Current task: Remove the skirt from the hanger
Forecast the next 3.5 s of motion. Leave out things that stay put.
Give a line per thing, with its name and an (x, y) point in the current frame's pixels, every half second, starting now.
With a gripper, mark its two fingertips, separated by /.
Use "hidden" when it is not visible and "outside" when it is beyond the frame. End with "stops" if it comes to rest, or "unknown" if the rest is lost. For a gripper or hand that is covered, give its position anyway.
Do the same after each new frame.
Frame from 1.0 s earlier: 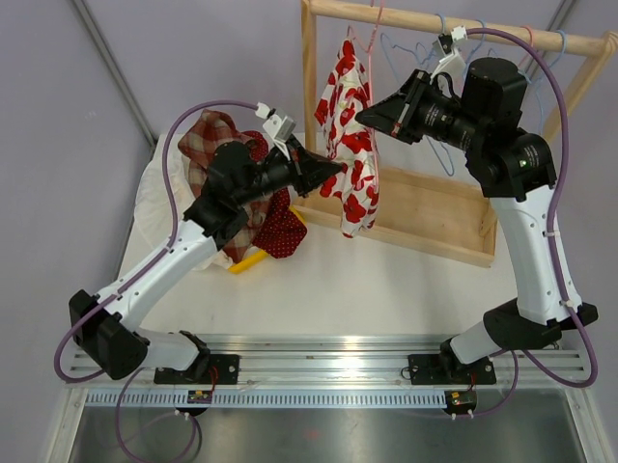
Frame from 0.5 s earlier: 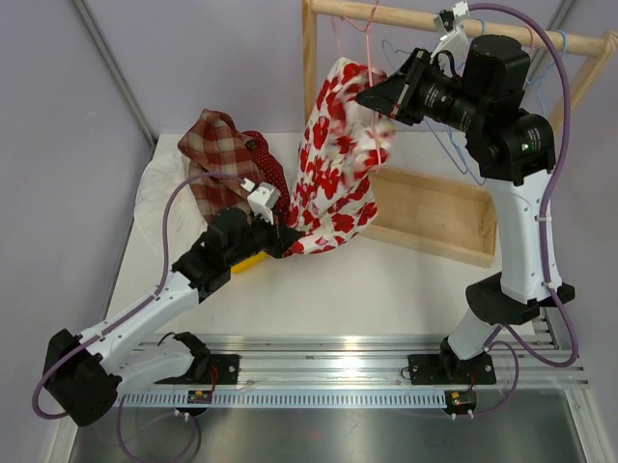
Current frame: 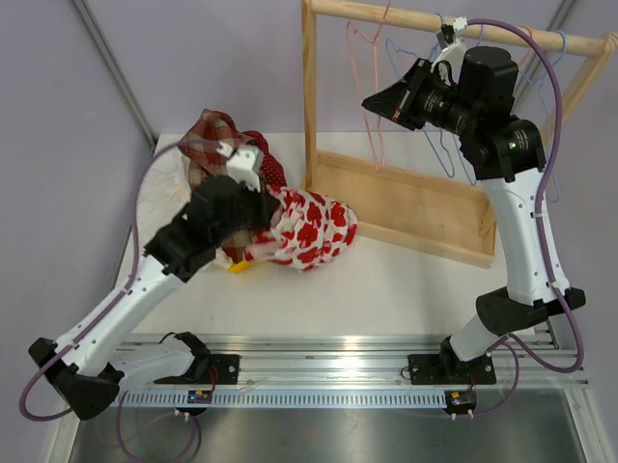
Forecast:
white skirt with red flowers: (303, 228) (217, 155) (226, 195) (217, 196) stops
pink wire hanger: (369, 89) (374, 80) (376, 84) (383, 89) (377, 86) (370, 83) (364, 86) (366, 87)
robot's left gripper: (278, 199)/(278, 199) (180, 74)/(180, 74) (203, 202)/(235, 192) (184, 232)/(219, 223) (185, 246)/(220, 237) (188, 246)/(222, 237) (191, 239)/(225, 232) (197, 235)/(230, 240)
robot's right gripper: (367, 103)/(367, 103) (370, 88)/(370, 88) (370, 98)/(370, 98) (356, 120)/(381, 136) (440, 118)/(438, 121) (438, 93)/(435, 106) (429, 100)/(423, 113) (422, 100)/(413, 112)

